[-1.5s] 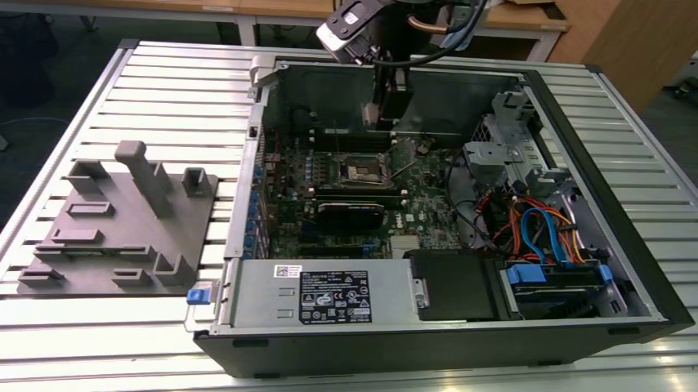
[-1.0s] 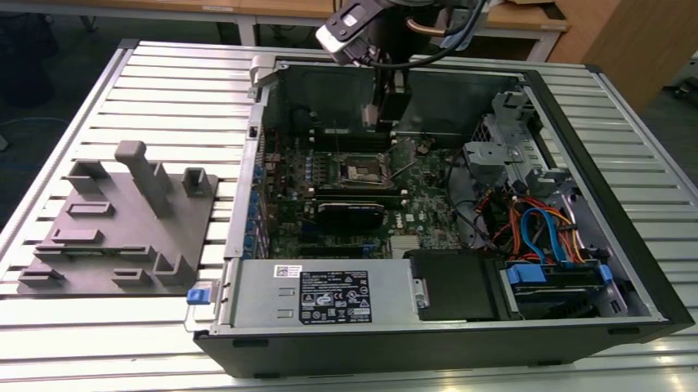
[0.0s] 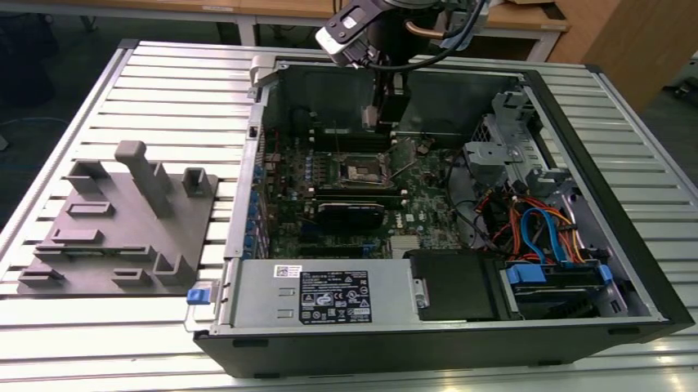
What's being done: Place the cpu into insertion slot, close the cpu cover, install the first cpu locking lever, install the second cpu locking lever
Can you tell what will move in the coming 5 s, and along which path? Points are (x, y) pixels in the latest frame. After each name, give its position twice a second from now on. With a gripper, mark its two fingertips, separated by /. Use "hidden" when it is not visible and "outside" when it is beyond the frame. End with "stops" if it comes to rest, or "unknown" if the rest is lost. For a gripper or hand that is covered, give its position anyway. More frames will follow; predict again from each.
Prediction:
square silver CPU: (377, 115) (376, 117) (375, 118) (374, 122) (374, 127) (373, 131) (372, 135) stops
gripper: (380, 139)/(378, 118) (380, 139)/(378, 118) (378, 141)/(376, 120) (377, 146)/(374, 124) (377, 150)/(373, 128) (377, 153)/(373, 132) (376, 157)/(373, 136) stops

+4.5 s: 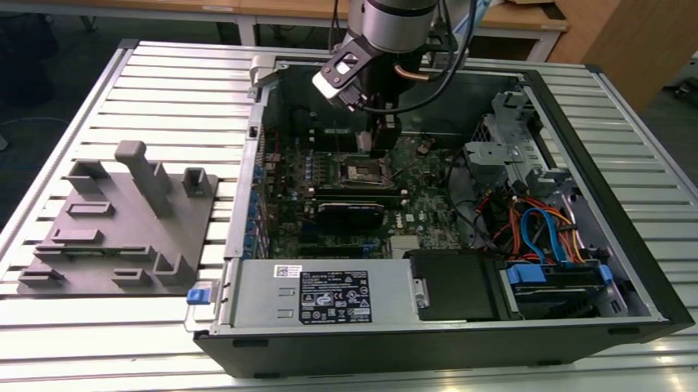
square silver CPU: (371, 140) (371, 140) (371, 142) (370, 145) (370, 149) (370, 152) (368, 158) (367, 162) stops
gripper: (375, 162)/(372, 141) (375, 162)/(372, 141) (375, 162)/(372, 141) (374, 165)/(371, 144) (373, 169)/(370, 148) (372, 173)/(369, 152) (370, 176)/(368, 155) (368, 180)/(365, 159) stops

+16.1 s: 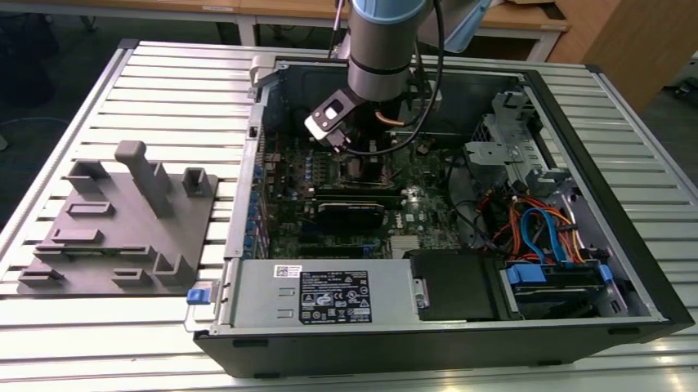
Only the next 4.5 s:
gripper: (364, 187)/(362, 164) (364, 187)/(362, 163) (364, 184)/(362, 161) (365, 181)/(363, 158) (365, 175)/(364, 159) (365, 170)/(364, 162) stops

